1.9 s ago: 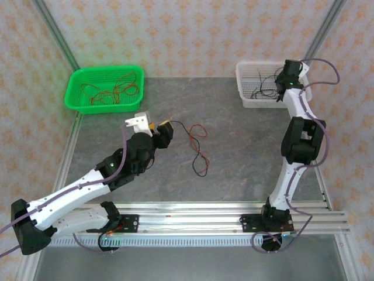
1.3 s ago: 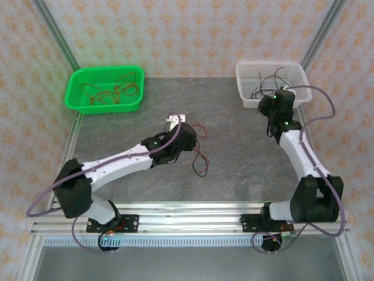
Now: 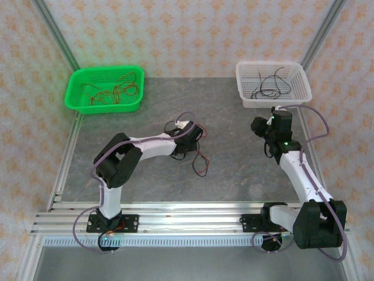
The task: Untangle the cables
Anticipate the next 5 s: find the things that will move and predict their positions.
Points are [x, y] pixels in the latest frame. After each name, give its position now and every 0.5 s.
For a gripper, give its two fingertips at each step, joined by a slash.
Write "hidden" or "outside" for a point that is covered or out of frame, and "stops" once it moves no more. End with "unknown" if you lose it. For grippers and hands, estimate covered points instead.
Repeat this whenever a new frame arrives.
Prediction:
red cable: [198, 147] [198, 147] [199, 146] [199, 146] [199, 147] [204, 131] [205, 126] [204, 118] [200, 111] [193, 94] [151, 77]
robot's left gripper: [185, 143]/[191, 142] [187, 143]/[192, 142] [187, 142]/[194, 141] [190, 140]/[195, 140] [190, 141]/[190, 141] [198, 119]/[198, 119] [197, 117]/[197, 117] [199, 109]/[199, 109] [196, 100]/[196, 100] [184, 78]/[184, 78] [138, 63]/[138, 63]
robot's right gripper: [256, 121]/[263, 125] [255, 122]/[263, 126] [255, 122]/[262, 125] [255, 122]/[262, 125] [254, 122]/[261, 126] [234, 130]/[240, 132] [211, 131]/[216, 132] [190, 151]/[194, 152] [186, 153]/[190, 154] [186, 153]/[191, 154] [194, 150]/[200, 151]

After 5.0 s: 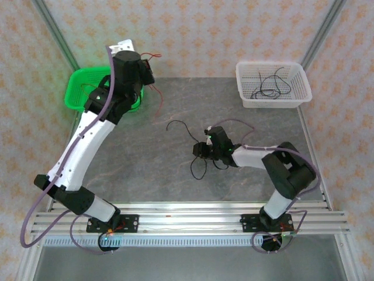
red cable: [153, 78] [124, 69] [109, 82] [103, 93] stops
black cable: [192, 149] [192, 149] [192, 149] [192, 149] [192, 149] [192, 149] [192, 149] [192, 149] [192, 150] [192, 148] [199, 136]
robot's left gripper: [140, 64]/[140, 64] [110, 54]/[110, 54] [97, 72]/[97, 72] [96, 88]/[96, 88] [97, 93]/[100, 88] [90, 88]/[97, 77] [88, 76]/[99, 63] [98, 103]/[111, 91] [101, 112]/[114, 101] [101, 114]/[114, 103] [101, 116]/[114, 106]
robot's right gripper: [194, 150]/[199, 151] [199, 139]/[205, 140] [204, 141]/[211, 141] [204, 143]/[211, 144] [204, 144]/[210, 144] [204, 144]/[212, 144] [199, 150]/[207, 150] [201, 165]/[209, 165] [203, 167]/[208, 167] [208, 167]/[208, 167] [201, 139]/[201, 139]

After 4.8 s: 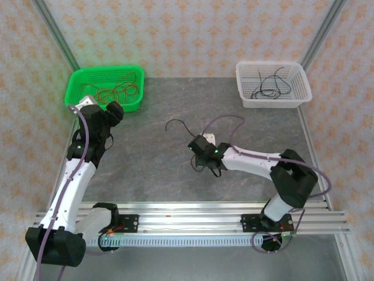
black cable: [191, 145] [210, 122] [229, 98] [255, 67] [278, 72] [271, 81] [261, 86] stops
robot's left gripper: [101, 115]/[115, 105] [102, 117]/[115, 107] [104, 122]/[117, 112] [105, 124]/[118, 115] [107, 124]/[119, 115] [105, 126]/[117, 117] [105, 128]/[117, 118] [105, 129]/[117, 119] [97, 122]/[112, 112] [84, 131]/[101, 119] [91, 147]/[110, 136]
robot's right gripper: [205, 157]/[205, 157] [209, 113]/[209, 113] [230, 72]/[230, 72] [279, 21]/[279, 21] [303, 16]/[304, 16] [283, 51]/[283, 51] [266, 79]/[266, 79] [256, 90]/[264, 92] [255, 85]/[273, 90] [271, 95]/[292, 103] [257, 139]/[277, 144]

